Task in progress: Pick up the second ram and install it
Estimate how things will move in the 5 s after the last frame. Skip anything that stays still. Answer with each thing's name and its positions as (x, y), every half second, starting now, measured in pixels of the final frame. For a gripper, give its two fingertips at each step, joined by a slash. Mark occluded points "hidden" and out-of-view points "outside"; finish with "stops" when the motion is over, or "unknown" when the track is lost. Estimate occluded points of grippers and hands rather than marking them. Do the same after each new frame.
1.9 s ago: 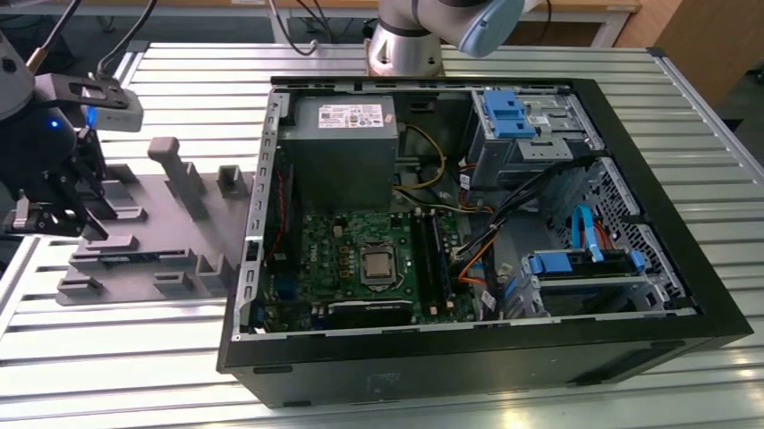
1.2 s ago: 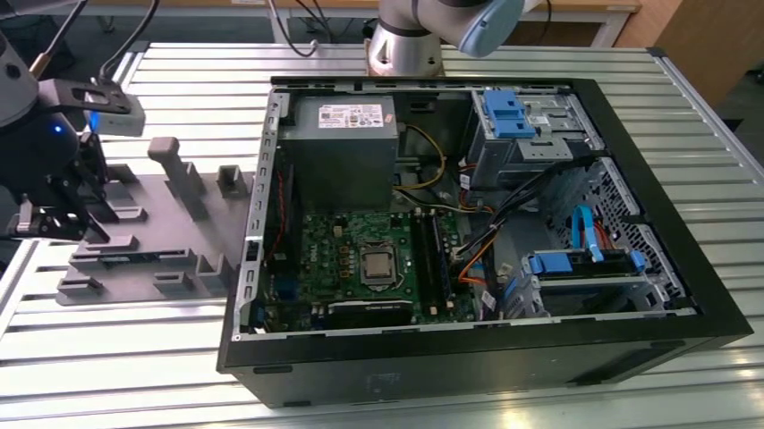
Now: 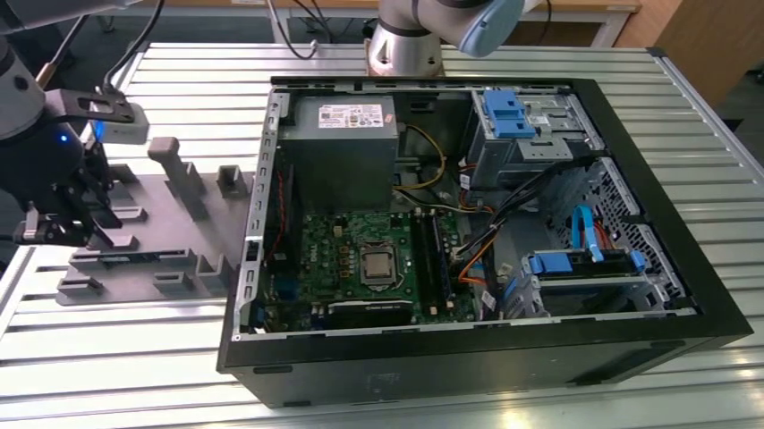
gripper: (116, 231)/(108, 249) (117, 233)/(110, 251) (118, 234)/(111, 253) (120, 236)/(112, 254) (121, 237)/(114, 256) (122, 239)/(115, 257) (125, 242)/(118, 260) stops

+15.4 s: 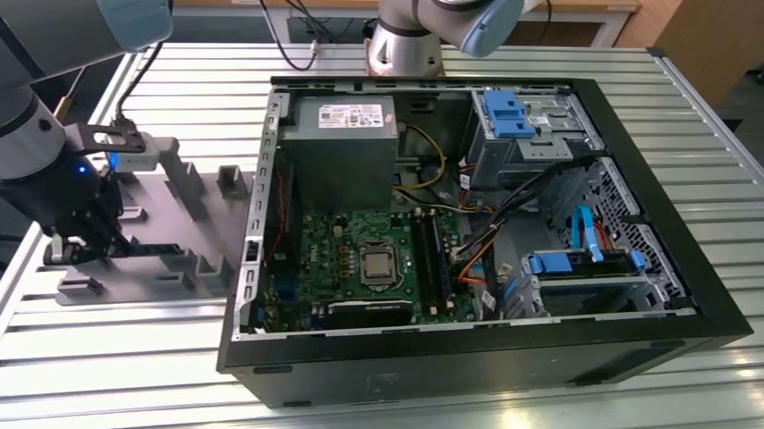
RAM stick: (124, 251) (123, 250) (122, 248) (121, 247) (119, 245) (117, 242) (115, 238) (112, 236) (110, 233) stops
gripper: (125, 253)/(124, 256) (122, 251)/(121, 253) (121, 249)/(120, 252) (121, 249)/(120, 252) (119, 247)/(118, 250) (116, 244)/(115, 247) (113, 241)/(112, 244) (110, 238)/(109, 240) stops

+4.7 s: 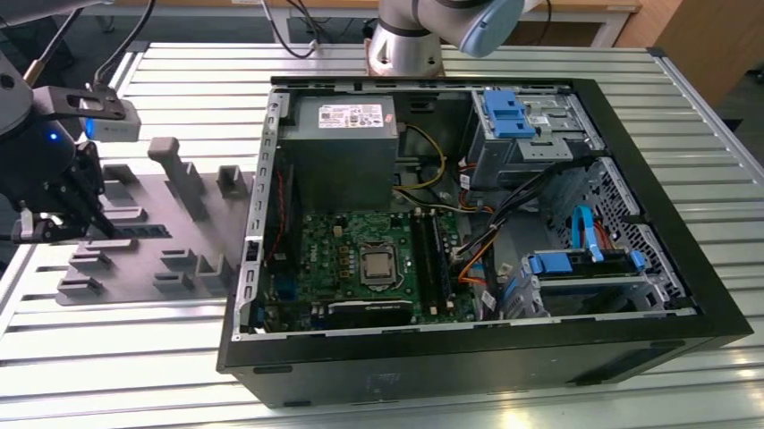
RAM stick: (109, 232) (107, 230) (105, 228) (103, 226) (101, 223) (99, 220) (97, 216) (94, 213) (90, 210) (86, 206) (82, 202)
gripper: (108, 236)/(107, 239) (106, 234)/(105, 237) (104, 232)/(103, 235) (102, 230)/(101, 232) (99, 227)/(98, 230) (97, 224)/(95, 227) (94, 221)/(93, 224) (91, 218)/(90, 221) (88, 215)/(87, 218) (85, 212)/(84, 215) (80, 207)/(79, 210)

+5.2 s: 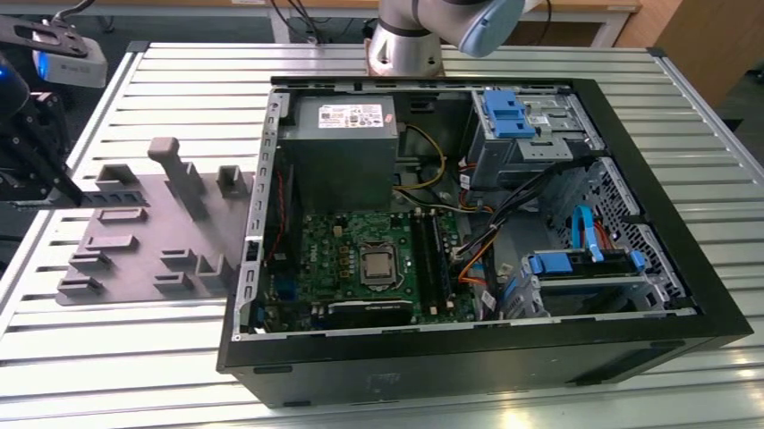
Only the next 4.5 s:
RAM stick: (80, 200) (76, 197) (72, 193) (69, 189) (67, 185) (64, 182) (62, 178) (59, 175) (52, 171) (45, 167)
gripper: (79, 206)/(77, 209) (76, 203)/(75, 206) (73, 200)/(72, 203) (70, 196)/(68, 199) (66, 193)/(65, 196) (63, 189)/(61, 192) (59, 186)/(58, 189) (56, 182)/(54, 185) (52, 178)/(51, 181) (48, 175)/(47, 178)

